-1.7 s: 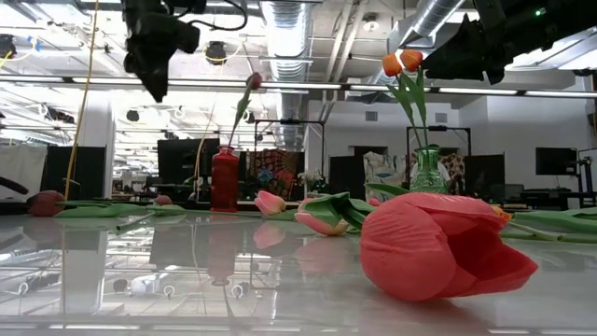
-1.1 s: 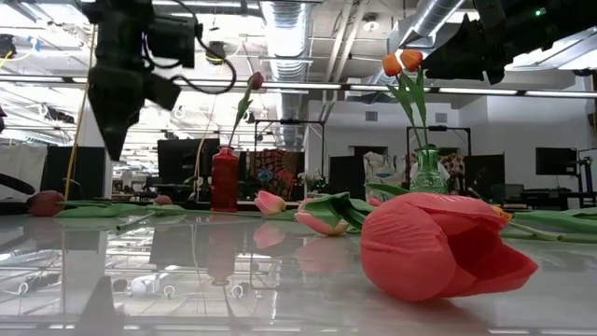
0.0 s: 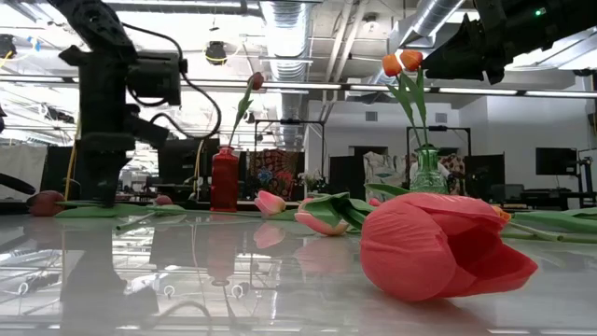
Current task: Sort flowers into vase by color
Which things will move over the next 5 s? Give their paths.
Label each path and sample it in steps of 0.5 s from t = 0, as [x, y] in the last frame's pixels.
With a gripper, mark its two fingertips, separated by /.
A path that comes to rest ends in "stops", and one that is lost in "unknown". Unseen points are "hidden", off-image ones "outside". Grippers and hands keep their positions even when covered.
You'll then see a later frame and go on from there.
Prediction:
dark red tulip: [101, 208] [96, 209] [95, 200] [138, 153] [210, 86] [229, 57] [233, 45] [240, 44] [256, 51] [264, 57] [266, 58]
robot's left gripper: [107, 205]/[108, 207] [104, 211]/[105, 212] [96, 212]/[96, 212] [164, 154]/[164, 154] [243, 82]/[243, 82] [254, 59]/[254, 59] [254, 48]/[254, 48] [255, 49]/[255, 48] [266, 47]/[266, 19] [266, 66]/[264, 44] [240, 56]/[238, 42]
robot's right gripper: [420, 66]/[425, 75] [420, 66]/[425, 75] [420, 66]/[425, 75] [404, 51]/[405, 54] [362, 55]/[365, 48] [300, 60]/[302, 44] [271, 74]/[272, 60] [274, 73]/[274, 72] [278, 84]/[278, 83] [277, 99]/[277, 98] [269, 87]/[270, 87]

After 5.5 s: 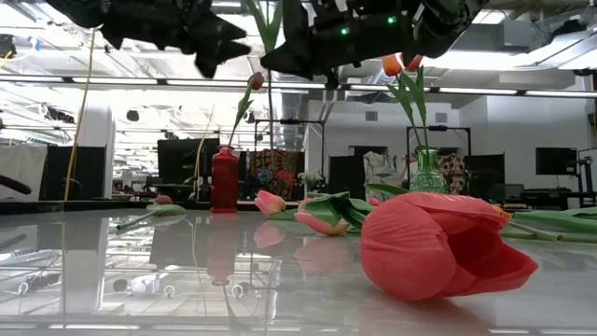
dark red tulip: [269, 50] [268, 50] [266, 50] [267, 50] [260, 49] [247, 54] [233, 60] [224, 70] [221, 91] [219, 101] [219, 101]
robot's left gripper: [251, 48]/[247, 35] [273, 50]/[274, 39] [273, 49]/[274, 39] [277, 49]/[277, 49] [268, 49]/[268, 49] [233, 32]/[233, 32] [225, 52]/[225, 52] [230, 78]/[231, 78] [226, 87]/[231, 85] [198, 92]/[204, 92] [186, 100]/[189, 94]
robot's right gripper: [264, 61]/[265, 62] [262, 60]/[264, 61] [262, 57]/[264, 59] [262, 59]/[264, 61] [261, 53]/[271, 64] [296, 48]/[304, 58] [301, 53]/[308, 63] [301, 54]/[308, 63] [303, 51]/[310, 62] [345, 72]/[350, 83] [418, 127]/[420, 132]

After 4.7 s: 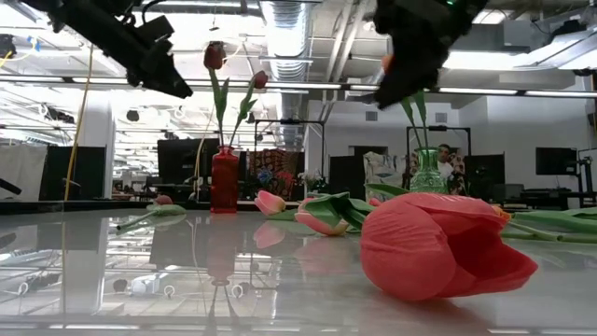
red tulip: [550, 221] [550, 221] [550, 221] [550, 221] [541, 202] [474, 147] [368, 97] [301, 58] [285, 42] [283, 38] [283, 32]
robot's left gripper: [186, 96]/[192, 94] [187, 101]/[189, 94] [187, 101]/[190, 94] [187, 101]/[190, 94] [187, 101]/[190, 94] [190, 90]/[190, 76] [184, 69]/[183, 43] [210, 62]/[215, 33] [259, 66]/[265, 37] [283, 56]/[286, 26] [286, 42]/[286, 28]
robot's right gripper: [376, 100]/[380, 109] [437, 153]/[436, 155] [455, 209]/[452, 203] [463, 224]/[461, 220] [459, 204]/[458, 203] [402, 138]/[401, 138] [336, 71]/[333, 70] [278, 14]/[275, 10] outside outside outside

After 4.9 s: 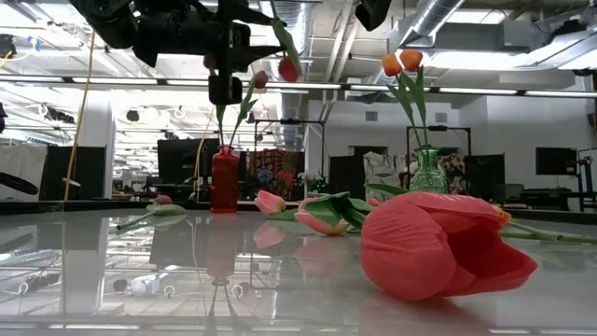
red tulip: [283, 34] [283, 27] [236, 33] [190, 40] [153, 45] hidden hidden hidden hidden hidden hidden
robot's left gripper: [286, 44]/[286, 25] [286, 36]/[286, 34] [285, 35]/[285, 34] [247, 24]/[247, 23] outside outside outside outside outside outside outside
robot's right gripper: outside outside outside outside/[293, 1] [314, 28]/[317, 34] [312, 48]/[317, 54] [313, 48]/[317, 54] [312, 52]/[317, 58] [314, 59]/[315, 64] [326, 35]/[318, 35] [351, 11]/[335, 15]

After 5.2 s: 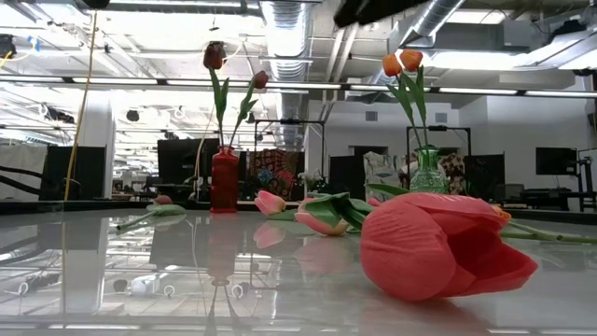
red tulip: [429, 242] [429, 242] [485, 236] [373, 167] [261, 98] [201, 53] [220, 45] [228, 49] [221, 48] stops
pink tulip: [359, 220] [359, 220] [359, 220] [370, 220] [381, 220] [387, 220] stops
robot's right gripper: [360, 23]/[339, 26] [362, 161]/[329, 145] [356, 218]/[326, 202] [333, 200]/[328, 198] [254, 113]/[251, 111] [210, 69]/[210, 69] [196, 28]/[197, 29] outside outside outside outside

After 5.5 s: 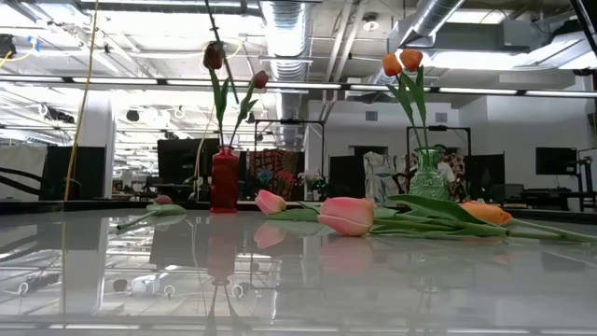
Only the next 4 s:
robot's right gripper: outside outside [258, 23]/[263, 30] [263, 38]/[267, 44] stops

